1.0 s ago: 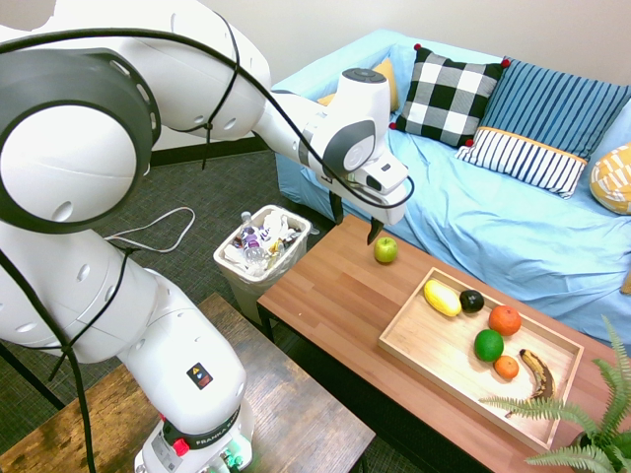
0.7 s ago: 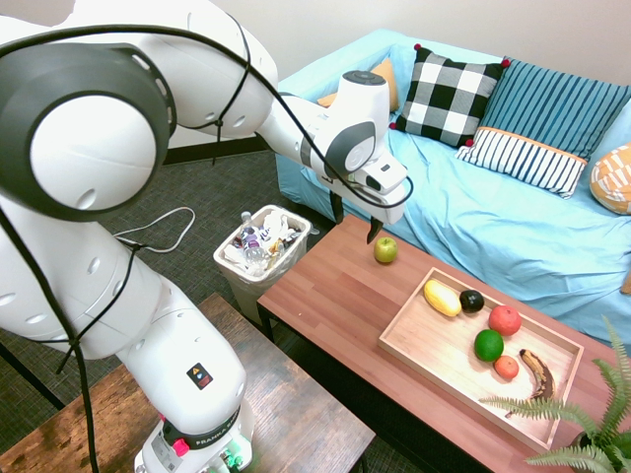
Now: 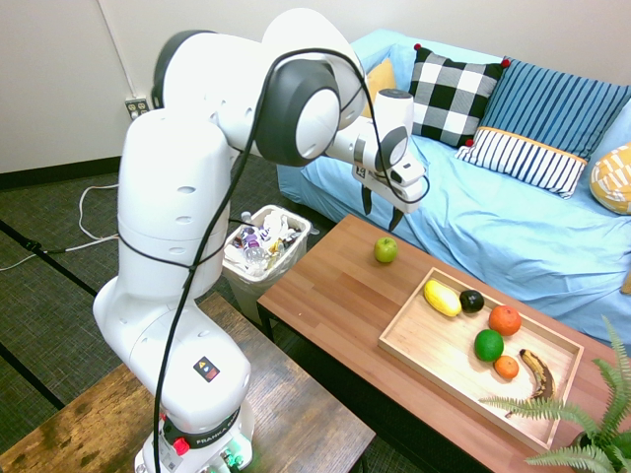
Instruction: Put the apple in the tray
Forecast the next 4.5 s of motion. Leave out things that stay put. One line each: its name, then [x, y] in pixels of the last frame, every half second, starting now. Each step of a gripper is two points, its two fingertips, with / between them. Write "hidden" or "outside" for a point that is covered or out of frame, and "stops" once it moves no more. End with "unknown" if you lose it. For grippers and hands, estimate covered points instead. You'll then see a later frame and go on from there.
green apple: [385, 250] [385, 250] [385, 250] [385, 250] [395, 256] [411, 265] [427, 274] [440, 318] [436, 335] [435, 337]
gripper: [391, 227]/[370, 211] [399, 230]/[380, 215] [397, 243]/[379, 229] [394, 252]/[376, 238] [392, 255]/[375, 241] [397, 249]/[383, 237] [429, 271]/[415, 256] [445, 330]/[433, 311] [437, 343]/[426, 323] [439, 346]/[428, 325]

